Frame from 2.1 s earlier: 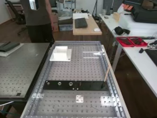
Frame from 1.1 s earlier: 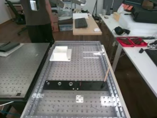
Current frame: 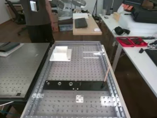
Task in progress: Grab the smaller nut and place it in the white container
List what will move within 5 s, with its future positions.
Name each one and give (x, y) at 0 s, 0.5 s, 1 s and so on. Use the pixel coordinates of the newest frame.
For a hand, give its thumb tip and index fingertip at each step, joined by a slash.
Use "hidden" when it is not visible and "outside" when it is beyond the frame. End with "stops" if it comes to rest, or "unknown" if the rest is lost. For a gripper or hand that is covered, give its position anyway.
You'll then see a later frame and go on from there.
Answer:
five-fingered robot hand: (70, 2)/(83, 1) (69, 3)/(82, 2) (67, 5)/(80, 4) (62, 16)/(76, 15) (58, 26)/(71, 25) (53, 36)/(66, 34) (48, 48)/(58, 49) (48, 55)/(57, 59) (49, 61)/(57, 66) (50, 67)/(58, 72) (52, 71)/(58, 77)
human hand, gloved on the left: outside outside outside outside outside (28, 2)/(33, 4) (27, 8)/(32, 10) (28, 12)/(33, 15) (29, 15)/(34, 18) (30, 18)/(34, 21) (31, 20)/(34, 23)
human hand, bare on the right: (51, 26)/(52, 30) (51, 26)/(52, 30) (51, 27)/(52, 31) outside outside outside (35, 31)/(39, 33) stops

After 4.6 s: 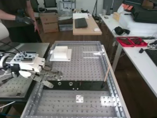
five-fingered robot hand: (51, 69)/(58, 73) (52, 72)/(58, 78) (52, 75)/(56, 80) (52, 76)/(55, 82) (52, 78)/(53, 83) (52, 78)/(53, 83) (52, 78)/(52, 83) (53, 78)/(52, 83) (52, 79)/(52, 83) (52, 81)/(51, 84) (52, 81)/(50, 84)
human hand, gloved on the left: (30, 18)/(34, 22) (31, 20)/(34, 24) (31, 21)/(34, 24) (31, 22)/(34, 25) (31, 23)/(34, 26) (32, 23)/(34, 26) (32, 24)/(34, 27) (32, 24)/(35, 27) (32, 24)/(35, 27) stops

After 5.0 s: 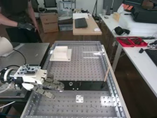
five-fingered robot hand: (52, 81)/(50, 84) (52, 81)/(50, 84) (53, 77)/(52, 80) (57, 66)/(57, 69) (62, 55)/(63, 56) (66, 46)/(67, 47) (66, 43)/(68, 44) (68, 42)/(72, 42) (69, 41)/(75, 40) (78, 28)/(87, 29) (82, 24)/(93, 24)
human hand, gloved on the left: (33, 25)/(35, 27) (33, 25)/(35, 27) (34, 22)/(36, 25) (36, 17)/(38, 19) (39, 13)/(42, 14) (42, 11)/(45, 12) (43, 10)/(46, 11) (43, 9)/(47, 10) (43, 7)/(47, 8) outside outside
human hand, bare on the right: (35, 32)/(39, 34) (35, 32)/(39, 34) (35, 32)/(39, 34) (35, 31)/(39, 33) (36, 32)/(39, 33) (36, 32)/(40, 34) (38, 32)/(41, 34) (41, 31)/(44, 32) (44, 30)/(47, 31) (71, 22)/(76, 23) outside

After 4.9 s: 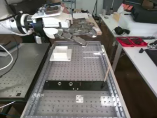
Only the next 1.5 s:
five-fingered robot hand: (82, 25)/(93, 25) (83, 22)/(96, 20) (84, 20)/(96, 19) (84, 19)/(97, 18)

